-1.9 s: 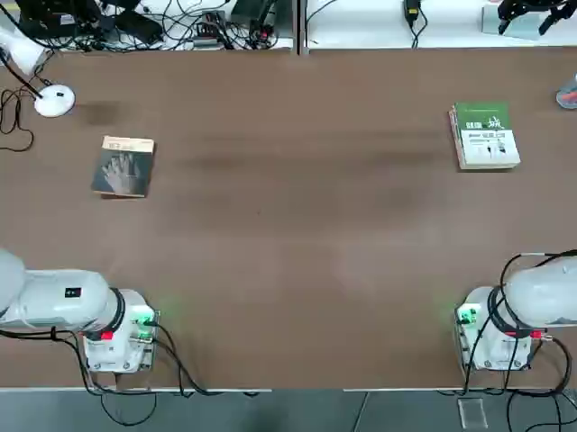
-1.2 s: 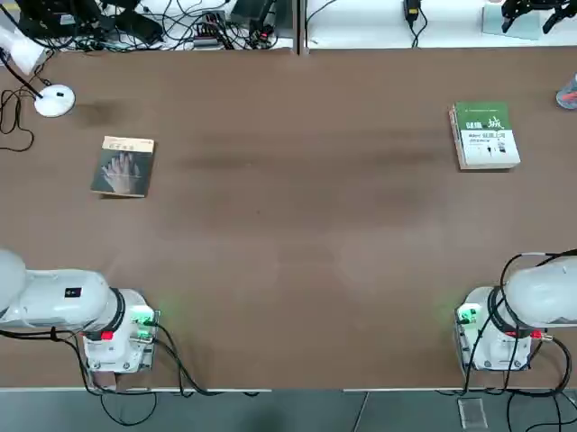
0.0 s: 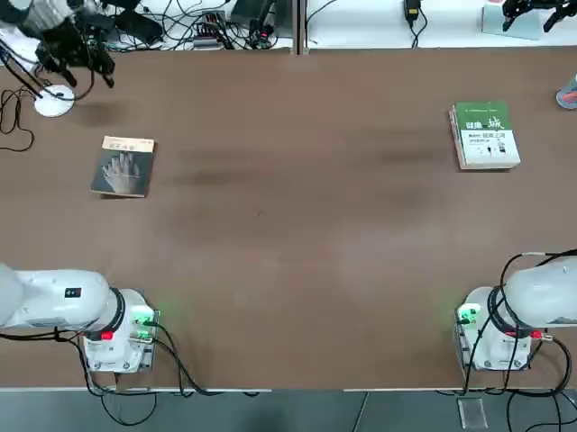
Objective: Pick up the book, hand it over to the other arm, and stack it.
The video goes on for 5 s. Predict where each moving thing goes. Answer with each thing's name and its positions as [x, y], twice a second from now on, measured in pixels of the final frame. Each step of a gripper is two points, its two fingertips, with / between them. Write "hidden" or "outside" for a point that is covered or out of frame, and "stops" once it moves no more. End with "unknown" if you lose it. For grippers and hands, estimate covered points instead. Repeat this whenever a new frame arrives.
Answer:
left gripper: [74, 85]/[112, 86] [68, 106]/[104, 106] [61, 125]/[93, 122] [62, 132]/[90, 131] [63, 139]/[88, 140] [66, 145]/[88, 147] [70, 151]/[91, 153] [75, 156]/[94, 159] [79, 160]/[97, 162] [83, 161]/[100, 163] [84, 160]/[99, 161]

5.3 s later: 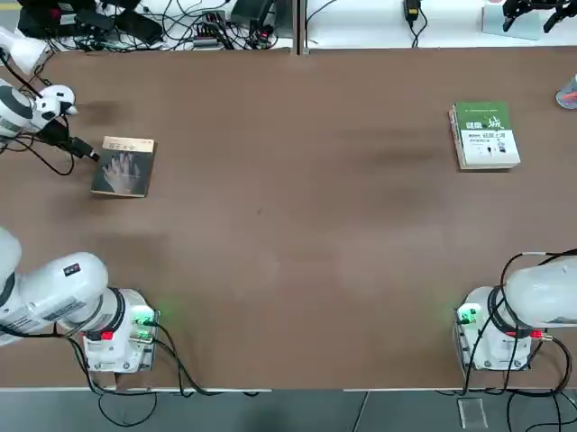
left gripper: [85, 158]/[98, 159] [88, 153]/[100, 153] [93, 150]/[103, 147] [95, 151]/[106, 146] [98, 151]/[109, 145] [101, 150]/[112, 144] [104, 150]/[114, 144] [105, 149]/[115, 143] [106, 149]/[116, 142] [109, 149]/[119, 143] [111, 150]/[122, 143]

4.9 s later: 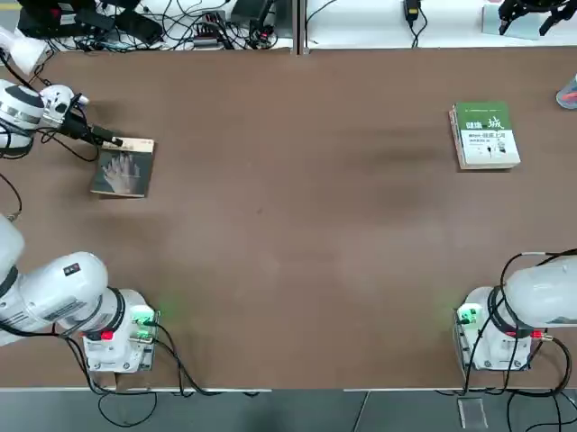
dark book with hand cover: [124, 166] [124, 166] [124, 166] [125, 167] [128, 168] [130, 169] [130, 170] [129, 169] [127, 163] [137, 146] [148, 126]
left gripper: [111, 149]/[122, 143] [111, 150]/[121, 145] [111, 150]/[120, 146] [113, 151]/[120, 147] [116, 151]/[121, 148] [118, 151]/[122, 149] [115, 152]/[119, 150] [114, 151]/[118, 149] [114, 142]/[117, 140] [123, 122]/[127, 121] [135, 100]/[139, 98]
right gripper: [501, 34]/[542, 35] [501, 34]/[542, 35] [501, 34]/[542, 35] [501, 34]/[542, 35] [501, 34]/[541, 35] [501, 34]/[541, 35] [501, 34]/[541, 35] [501, 34]/[541, 35] [501, 34]/[541, 35] [495, 34]/[534, 37] [488, 34]/[525, 39]

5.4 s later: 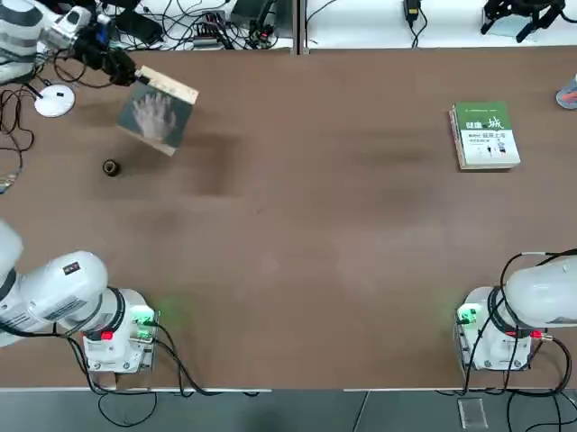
dark book with hand cover: [158, 111] [183, 97] [207, 86] [236, 74] [269, 64] [307, 62] [323, 62] [334, 61] [339, 64] stops
left gripper: [145, 82]/[149, 80] [170, 67]/[174, 66] [195, 56]/[198, 54] [220, 44]/[224, 42] [250, 34]/[253, 32] [288, 33]/[291, 31] [301, 34]/[305, 32] [311, 33]/[315, 31] [316, 36]/[319, 34] stops
right gripper: [482, 33]/[518, 41] [474, 40]/[507, 50] [461, 42]/[490, 58] [450, 37]/[470, 63] [451, 41]/[459, 71] [442, 47]/[442, 78] [431, 62]/[430, 95] [429, 67]/[426, 101] [424, 71]/[421, 102] [421, 75]/[417, 103] [415, 73]/[411, 101]

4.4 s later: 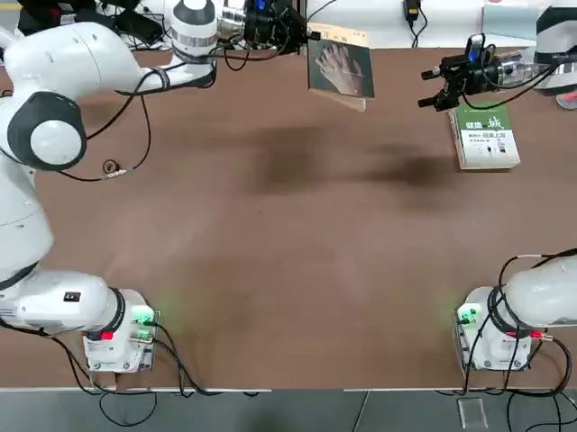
right gripper: [422, 76]/[418, 104] [417, 74]/[414, 102] [404, 69]/[399, 98] [390, 70]/[385, 98] [376, 70]/[371, 98] [369, 70]/[365, 99] [356, 73]/[361, 102] [347, 72]/[354, 101] [340, 75]/[347, 96] [338, 80]/[343, 87] [340, 78]/[345, 85]

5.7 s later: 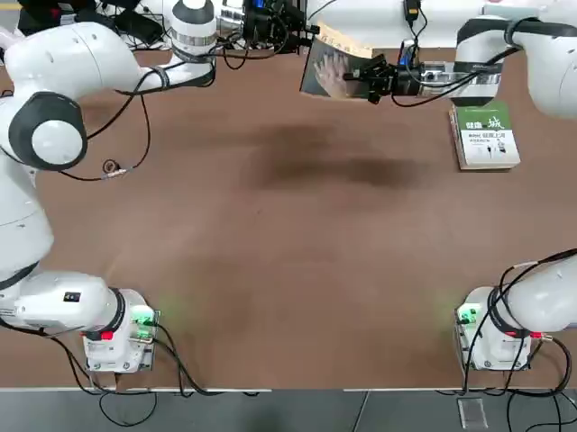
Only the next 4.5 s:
dark book with hand cover: [336, 64] [359, 65] [382, 67] [408, 69] [445, 76] [477, 90] [490, 103] [497, 106] [499, 111] [502, 119]
left gripper: [314, 44]/[319, 30] [310, 44]/[317, 28] [307, 44]/[314, 26] [300, 44]/[308, 25] [283, 42]/[293, 23] [270, 46]/[281, 28] [242, 48]/[260, 30] [225, 45]/[248, 30] [215, 40]/[238, 27] [203, 34]/[225, 23]
right gripper: [343, 77]/[347, 83] [365, 76]/[370, 82] [388, 76]/[392, 82] [414, 76]/[418, 82] [450, 81]/[453, 87] [482, 94]/[485, 99] [495, 105]/[498, 111] [503, 109]/[506, 114] [507, 114]/[509, 119] [509, 122]/[512, 127]

